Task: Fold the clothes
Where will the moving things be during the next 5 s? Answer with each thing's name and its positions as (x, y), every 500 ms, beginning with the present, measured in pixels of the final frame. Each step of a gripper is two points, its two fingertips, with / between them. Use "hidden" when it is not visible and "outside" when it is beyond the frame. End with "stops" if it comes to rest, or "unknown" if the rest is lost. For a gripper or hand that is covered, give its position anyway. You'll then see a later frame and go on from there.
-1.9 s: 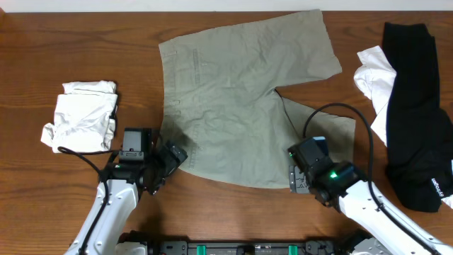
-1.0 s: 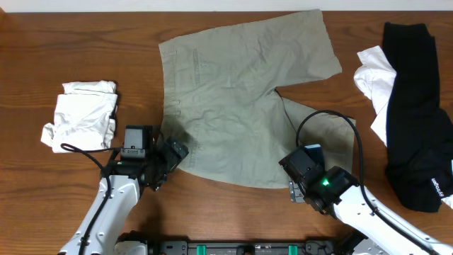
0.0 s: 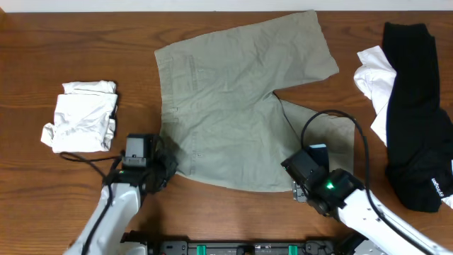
olive green shorts: (248, 109) (246, 111) (244, 113) (244, 113) (244, 113) (244, 113) (244, 114) (244, 114) (243, 115) (242, 117) (240, 118)
robot's left gripper: (172, 167)/(173, 166) (168, 154)/(169, 154) (168, 163)/(168, 162) (167, 163)/(168, 163) (167, 164)/(168, 164) (167, 164)/(168, 164) (167, 164)/(167, 164) (167, 165)/(167, 165) (167, 169)/(167, 168) (167, 172)/(167, 172) (165, 179)/(166, 178)
robot's right gripper: (302, 184)/(329, 182) (304, 193)/(330, 202) (312, 197)/(336, 218) (311, 200)/(330, 225) (312, 195)/(328, 218) (305, 184)/(321, 207) (302, 179)/(318, 202) (315, 190)/(330, 214) (326, 191)/(333, 203) (328, 193)/(331, 198) (337, 193)/(337, 193)

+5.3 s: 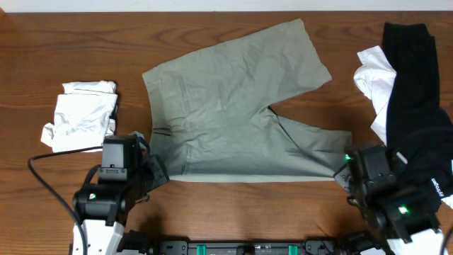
olive green shorts: (239, 117) (241, 127) (244, 125) (247, 122) (244, 113) (242, 108) stops
robot's left gripper: (161, 168)/(162, 168) (156, 173)/(156, 173) (145, 162)/(146, 162) (144, 125)/(145, 125) (151, 89)/(152, 89) (151, 89)/(154, 87) (124, 92)/(154, 78) (135, 85)/(157, 78) (163, 113)/(171, 111) (166, 131)/(173, 128) (163, 132)/(171, 130)
robot's right gripper: (352, 174)/(352, 174) (369, 184)/(369, 184) (372, 156)/(372, 156) (341, 92)/(341, 92) (330, 57)/(330, 57) (314, 59)/(317, 61) (323, 49)/(352, 65) (329, 59)/(360, 69) (325, 78)/(357, 87) (325, 91)/(357, 101) (321, 107)/(349, 113)

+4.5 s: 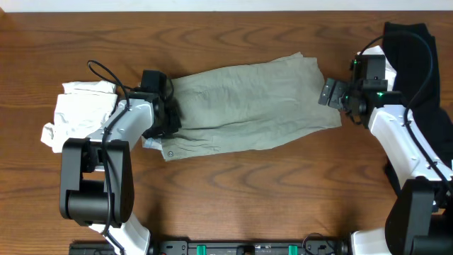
olive green shorts: (241, 109) (241, 109) (240, 110) (245, 110) (257, 111) (269, 113) (257, 110) (245, 110) (235, 112) stops
robot's left gripper: (166, 131)/(173, 128) (163, 132)/(171, 130) (164, 132)/(171, 130) (163, 133)/(170, 130) (161, 137)/(171, 133) (143, 123)/(176, 113) (143, 133)/(176, 122) (118, 145)/(149, 127) (120, 146)/(150, 127) (120, 145)/(150, 126) (125, 144)/(154, 125)
robot's right gripper: (325, 91)/(357, 101) (321, 107)/(349, 113) (311, 105)/(337, 108) (302, 100)/(316, 101) (308, 104)/(308, 104) (349, 95)/(349, 95) (325, 86)/(325, 86) (254, 84)/(254, 84) (206, 110)/(214, 107) (202, 100)/(221, 87) (240, 101)/(266, 94)

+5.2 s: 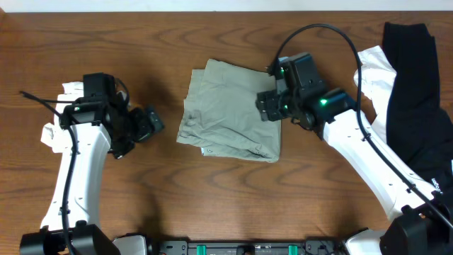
olive green shorts: (233, 113) (233, 113) (233, 113) (229, 114) (222, 115) (216, 117) stops
robot's left gripper: (136, 143)/(164, 124) (195, 114)/(214, 110) (214, 127)/(231, 124) (215, 135)/(231, 132) (203, 130)/(220, 128) (178, 118)/(196, 113) (162, 108)/(191, 98) (165, 159)/(190, 141) (181, 161)/(203, 142) (192, 152)/(213, 134) (192, 156)/(213, 137)
robot's right gripper: (260, 103)/(284, 98) (294, 87)/(294, 87) (281, 82)/(281, 82) (278, 104)/(278, 104) (277, 123)/(277, 123) (259, 140)/(259, 140) (260, 115)/(268, 113) (294, 81)/(301, 79) (292, 79)/(298, 78) (281, 70)/(284, 69) (266, 88)/(267, 87)

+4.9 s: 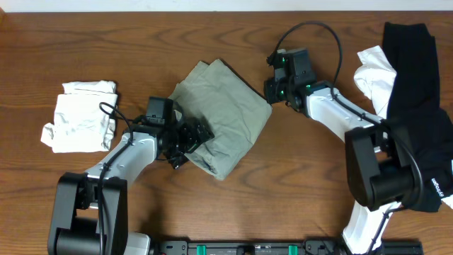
olive green shorts: (219, 118) (219, 119) (217, 120) (211, 119) (205, 130) (136, 113) (102, 103) (113, 73) (99, 77) (85, 105) (81, 119)
robot's left gripper: (192, 156)/(213, 137) (192, 154)/(213, 135) (191, 156)/(212, 136) (191, 148)/(198, 143) (184, 152)/(184, 151) (123, 123)/(124, 122) (90, 99)/(91, 99) (96, 50)/(97, 50) (62, 68)/(62, 68) (51, 105)/(52, 104) (26, 165)/(50, 133)
robot's right gripper: (266, 86)/(268, 85) (262, 101)/(263, 100) (260, 105)/(261, 105) (259, 107)/(259, 107) (261, 111)/(261, 111) (288, 84)/(288, 84) (300, 90)/(300, 90) (302, 90)/(302, 90) (303, 93)/(303, 93) (306, 92)/(306, 92) (316, 91)/(316, 91)

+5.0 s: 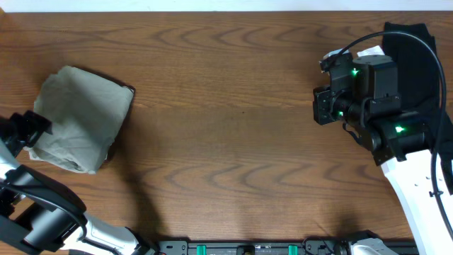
robot's left gripper: (26, 165)/(50, 133) (73, 113)/(95, 88) (155, 92)/(187, 88) (167, 95)/(202, 98) (157, 116)/(199, 128) (132, 161)/(174, 170) (131, 168)/(173, 177) stops
robot's right gripper: (316, 91)/(316, 91) (302, 96)/(333, 88) (301, 91)/(339, 81) (309, 97)/(344, 92) (342, 143)/(386, 139) (331, 171)/(372, 169) (332, 180)/(372, 178) (342, 186)/(384, 183) (335, 143)/(376, 140) (318, 145)/(356, 141) (318, 145)/(356, 141)

